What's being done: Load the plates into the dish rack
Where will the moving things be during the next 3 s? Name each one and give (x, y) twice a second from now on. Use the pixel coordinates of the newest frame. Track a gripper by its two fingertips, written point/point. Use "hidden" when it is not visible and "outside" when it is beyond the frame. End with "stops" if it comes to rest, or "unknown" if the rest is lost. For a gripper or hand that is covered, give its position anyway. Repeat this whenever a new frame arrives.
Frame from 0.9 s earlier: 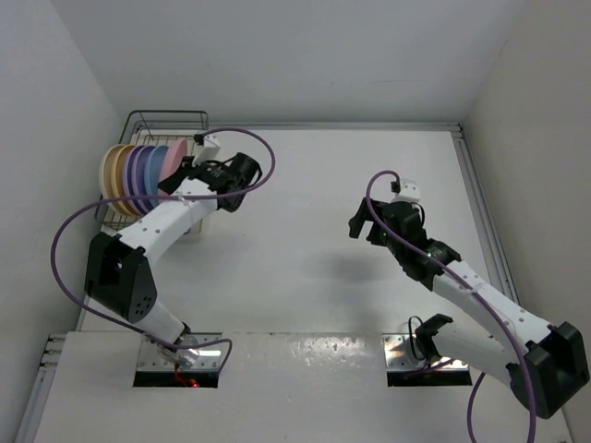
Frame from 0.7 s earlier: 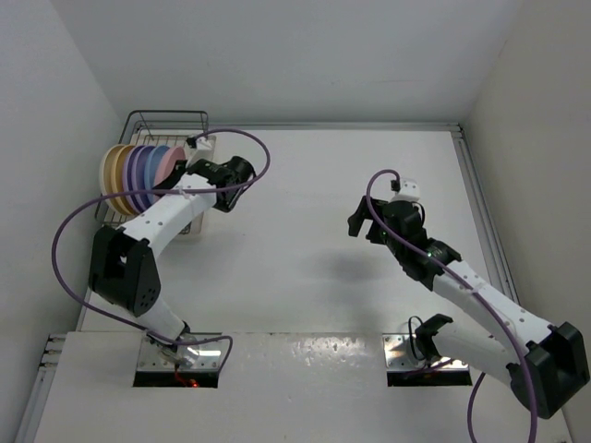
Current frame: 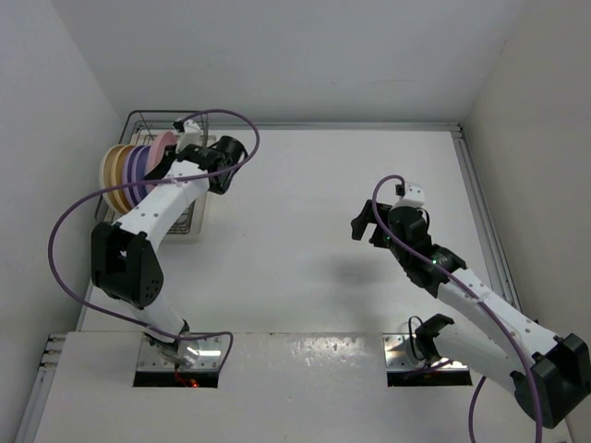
pink plate: (162, 164) (169, 178) (173, 183) stops
robot's left gripper: (148, 178)/(148, 178) (153, 189)/(153, 189) (145, 197)/(164, 194) (157, 163)/(188, 167) (154, 236)/(183, 265) (200, 263)/(216, 292) (201, 253)/(220, 281)
robot's right gripper: (353, 221)/(385, 226) (354, 221)/(386, 226) (354, 221)/(387, 226) (354, 221)/(386, 226) (339, 224)/(370, 220) (342, 237)/(373, 234) (358, 271)/(388, 271)

